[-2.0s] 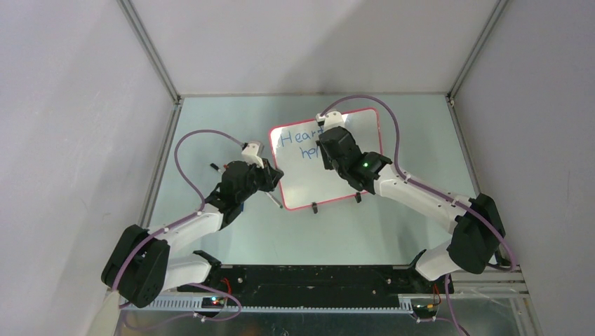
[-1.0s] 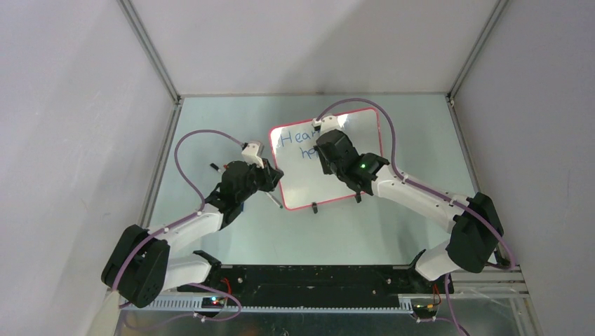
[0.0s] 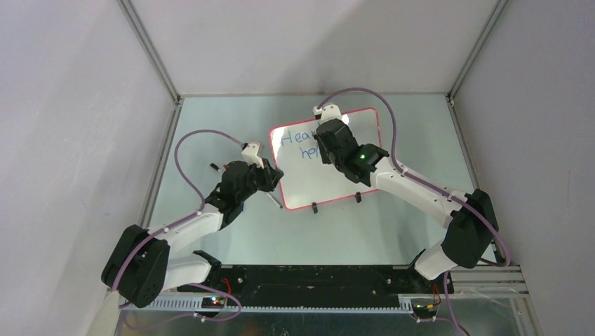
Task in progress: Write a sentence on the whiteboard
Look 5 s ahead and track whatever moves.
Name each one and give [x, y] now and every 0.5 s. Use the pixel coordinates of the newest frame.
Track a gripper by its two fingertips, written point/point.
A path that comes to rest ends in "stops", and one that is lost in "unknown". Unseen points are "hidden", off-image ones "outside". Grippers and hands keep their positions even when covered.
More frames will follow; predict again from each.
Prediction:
robot's right gripper: [327, 147]/[328, 146] [326, 143]/[327, 142] [327, 146]/[328, 145] [329, 151]/[330, 150] [331, 154]/[333, 154] [336, 153]/[337, 153] [340, 147]/[342, 147] stops

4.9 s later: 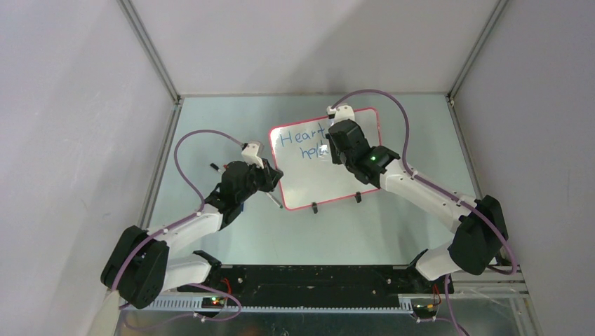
robot's right gripper: [337, 147]/[338, 147] [335, 149]/[337, 148] [335, 150]/[336, 150] [338, 150]/[339, 150] [340, 153]/[341, 153] [337, 156]/[338, 155] [337, 157]/[338, 156] [332, 162]/[333, 162] [328, 176]/[329, 175] stops

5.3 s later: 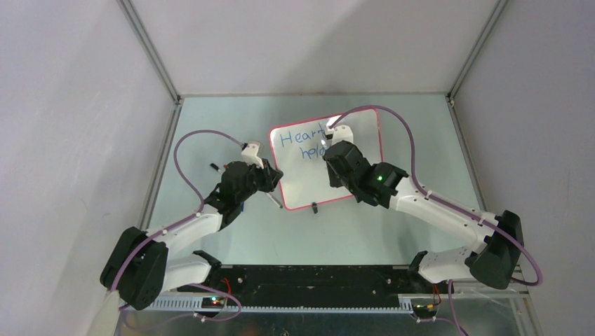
robot's right gripper: [332, 170]/[333, 170] [334, 159]/[335, 158] [335, 157]/[336, 157] [334, 158]/[335, 158] [330, 159]/[331, 159] [323, 163]/[324, 162] [319, 168]/[320, 168] [317, 170]/[318, 170] [321, 176]/[322, 176] [318, 178]/[319, 177] [317, 167]/[318, 167]

